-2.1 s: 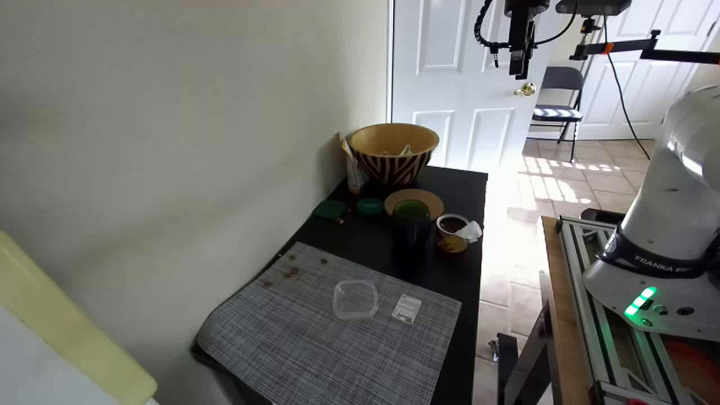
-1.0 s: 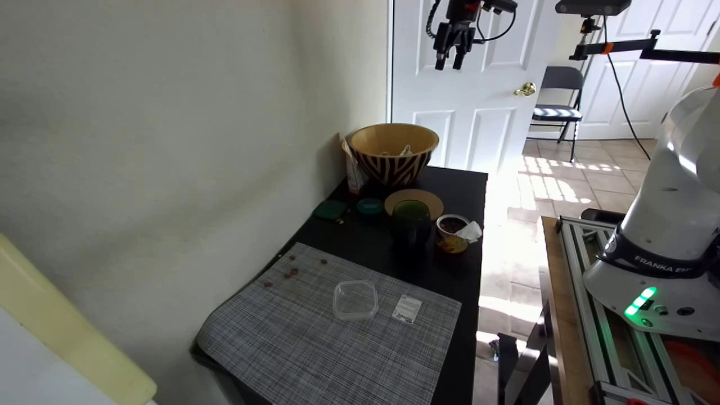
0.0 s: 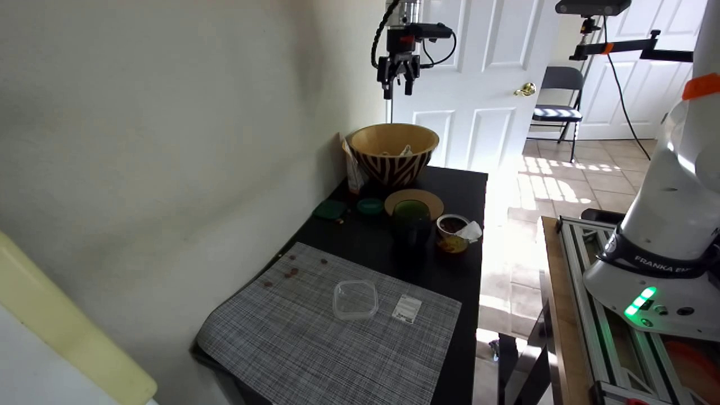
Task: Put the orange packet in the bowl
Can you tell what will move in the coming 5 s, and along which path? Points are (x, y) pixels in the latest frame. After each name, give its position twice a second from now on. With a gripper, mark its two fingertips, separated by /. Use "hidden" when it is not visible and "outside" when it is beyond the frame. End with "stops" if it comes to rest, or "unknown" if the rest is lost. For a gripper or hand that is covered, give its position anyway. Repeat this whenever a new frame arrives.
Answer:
gripper: (408, 95)/(389, 99) (389, 118)/(363, 125) (394, 133)/(366, 135) (425, 135)/(399, 135) (426, 134)/(400, 134) (426, 134)/(400, 134) (415, 147)/(386, 146) (391, 143)/(361, 138) (385, 139)/(359, 135) (386, 142)/(361, 141) (377, 140)/(353, 145)

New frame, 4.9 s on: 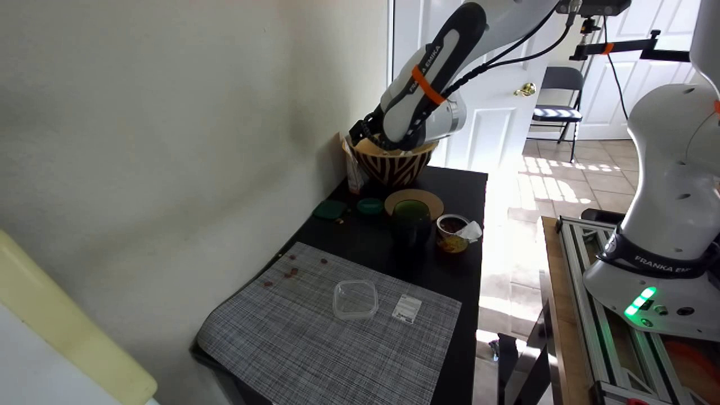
orange and white packet: (353, 166) (353, 166) (353, 166) (353, 166) (353, 166) (350, 165) (348, 146) (350, 122) (371, 99) (383, 105) (390, 124)
gripper: (378, 140)/(353, 144) (376, 139)/(352, 144) (369, 144)/(345, 150) (360, 144)/(338, 151) (352, 146)/(344, 149) (349, 144)/(349, 145) (353, 119)/(353, 119) (359, 98)/(359, 98) (370, 62)/(369, 62) (386, 71)/(385, 71) (398, 92)/(397, 92)

